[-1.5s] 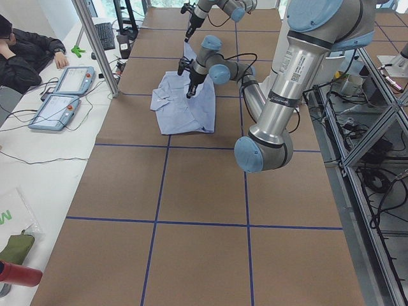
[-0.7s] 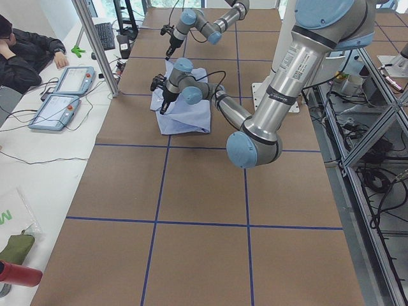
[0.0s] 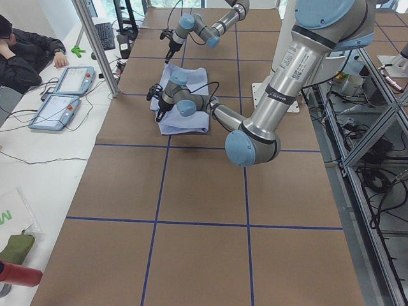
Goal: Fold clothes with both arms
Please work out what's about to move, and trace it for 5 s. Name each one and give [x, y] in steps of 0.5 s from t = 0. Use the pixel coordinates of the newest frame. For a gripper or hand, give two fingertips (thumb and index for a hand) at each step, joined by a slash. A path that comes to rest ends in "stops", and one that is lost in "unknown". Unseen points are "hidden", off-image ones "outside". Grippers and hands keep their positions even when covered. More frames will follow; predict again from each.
light blue shirt: [181, 101] [181, 101] [180, 102] [180, 102] [180, 102] [180, 102] [180, 102] [174, 105] [167, 109] [162, 112] [161, 113]
robot's left gripper: [158, 121]/[158, 121] [160, 120]/[166, 112] [179, 121]/[185, 109] [199, 128]/[204, 115] [201, 132]/[206, 120] [203, 128]/[205, 122] [205, 127]/[205, 126] [186, 133]/[186, 133] [148, 140]/[148, 139] [125, 136]/[125, 135] [130, 130]/[134, 125]
robot's right gripper: [167, 64]/[167, 63] [166, 63]/[169, 59] [170, 57]/[173, 51] [170, 56]/[173, 50] [170, 56]/[173, 50] [170, 56]/[173, 50] [170, 55]/[173, 50] [171, 56]/[173, 50] [171, 55]/[174, 50] [171, 55]/[174, 50] [173, 57]/[177, 52]

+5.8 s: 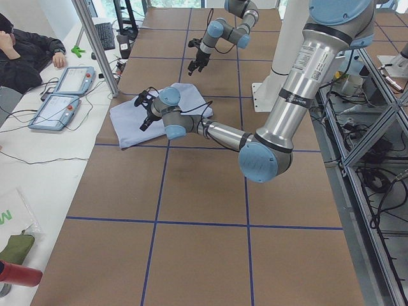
robot's left gripper: [143, 128]/[152, 116] [147, 128]/[156, 115] [147, 129]/[156, 116] [147, 129]/[156, 116] [147, 130]/[156, 117] [147, 130]/[156, 117] [148, 128]/[157, 115] [166, 123]/[173, 108] [190, 119]/[191, 105] [201, 118]/[200, 108] [210, 118]/[209, 109]
robot's right gripper: [190, 76]/[199, 73] [190, 88]/[198, 84] [191, 91]/[198, 87] [191, 92]/[198, 89] [192, 92]/[196, 90] [192, 93]/[194, 92] [192, 92]/[193, 92] [192, 90]/[192, 90] stops

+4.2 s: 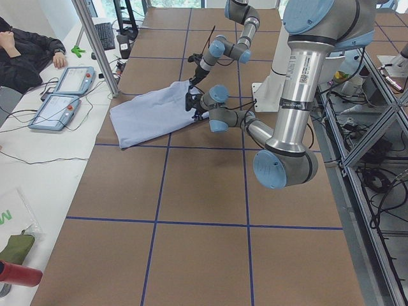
light blue shirt: [159, 115] [159, 114] [159, 114] [160, 113] [164, 111] [171, 107] [186, 101] [201, 96] [202, 96] [200, 98] [198, 100]
robot's left gripper: [193, 118]/[193, 106] [205, 118]/[204, 108] [211, 118]/[210, 109] [211, 117]/[210, 110] [211, 110]/[211, 110] [216, 92]/[216, 92] [228, 77]/[228, 76] [233, 71]/[233, 71] [217, 79]/[217, 79] [201, 88]/[201, 88] [188, 98]/[188, 98]
robot's right gripper: [191, 89]/[191, 88] [191, 88]/[191, 88] [191, 88]/[191, 88] [191, 88]/[191, 88] [192, 87]/[192, 87] [203, 77]/[204, 77] [226, 60]/[227, 60] [226, 52]/[226, 51] [208, 61]/[208, 61] [190, 71]/[190, 71] [181, 81]/[181, 81]

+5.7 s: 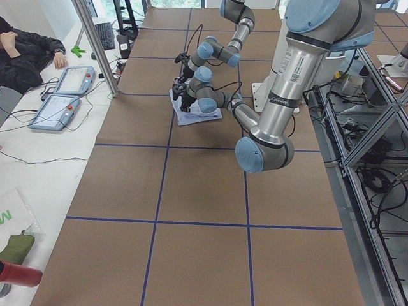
hand on the left: [10, 33]/[17, 34] [6, 34]/[11, 34] [2, 34]/[5, 34] [2, 35]/[5, 34] [2, 35]/[6, 35] [1, 35]/[3, 35] [1, 36]/[3, 36] [0, 38]/[3, 38] [0, 40]/[3, 40] [2, 41]/[6, 41] [4, 42]/[9, 42]
robot's left gripper: [181, 111]/[181, 111] [180, 113]/[180, 113] [174, 116]/[177, 105] [166, 118]/[172, 105] [166, 118]/[172, 105] [166, 118]/[172, 105] [170, 120]/[177, 107] [157, 136]/[170, 125] [150, 166]/[166, 154] [170, 200]/[183, 182] [179, 212]/[189, 192]
robot's right gripper: [179, 87]/[179, 87] [177, 89]/[178, 87] [173, 90]/[178, 83] [181, 99]/[182, 88] [173, 101]/[174, 91] [163, 92]/[166, 83] [170, 58]/[172, 50] [185, 19]/[183, 12] outside [217, 3]/outside [216, 2]/outside

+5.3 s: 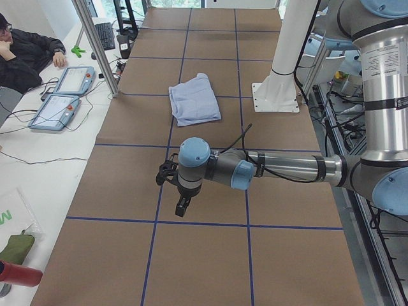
robot's left gripper: [182, 213]/[191, 193] [184, 215]/[193, 194] [188, 217]/[195, 196] [190, 226]/[195, 202] [187, 227]/[192, 203] [186, 228]/[191, 205] [186, 228]/[191, 205] [186, 228]/[192, 204] [187, 230]/[192, 206] stops

